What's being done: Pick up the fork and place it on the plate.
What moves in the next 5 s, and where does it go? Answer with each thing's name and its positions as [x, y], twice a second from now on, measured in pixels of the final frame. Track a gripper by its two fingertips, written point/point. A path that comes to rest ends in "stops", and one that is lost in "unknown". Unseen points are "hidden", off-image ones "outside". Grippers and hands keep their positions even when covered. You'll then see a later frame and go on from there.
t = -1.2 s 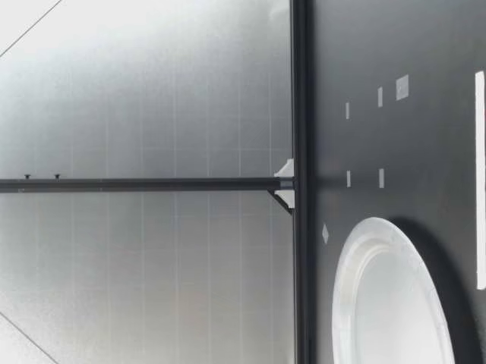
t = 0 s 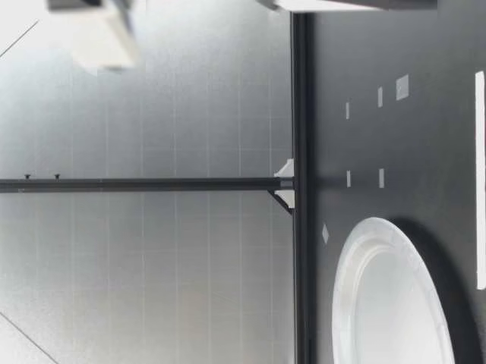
white plastic fork: hidden hidden hidden hidden [87, 129] [37, 173] [9, 223] [17, 257] [25, 292] [27, 301] [97, 317]
robot's left gripper: outside outside outside outside outside [129, 336]/outside [48, 279]/[25, 301] [59, 268]/[38, 291] [55, 285]/[41, 300] [51, 289]/[47, 293] [89, 304]/[85, 309]
robot's right gripper: outside outside outside outside [471, 40]/[468, 42] outside outside outside outside outside outside

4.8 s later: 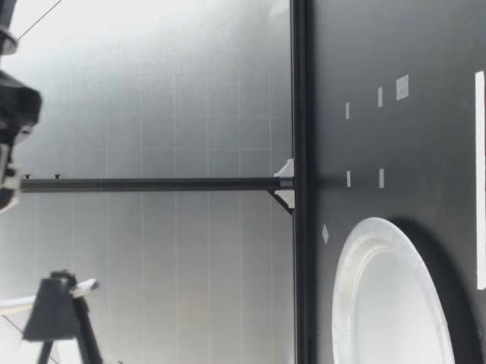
white plastic fork: [27, 303] [202, 338] hidden hidden hidden hidden hidden hidden hidden hidden hidden
robot's left gripper: [53, 290]/[49, 294] outside outside outside outside outside outside outside outside outside outside
robot's right gripper: outside outside/[0, 183] [28, 140]/[54, 153] [45, 134]/[73, 153] [45, 137]/[77, 156] [48, 136]/[79, 155] [50, 135]/[82, 155] [61, 130]/[90, 151] [68, 127]/[98, 148] [51, 117]/[81, 144] outside

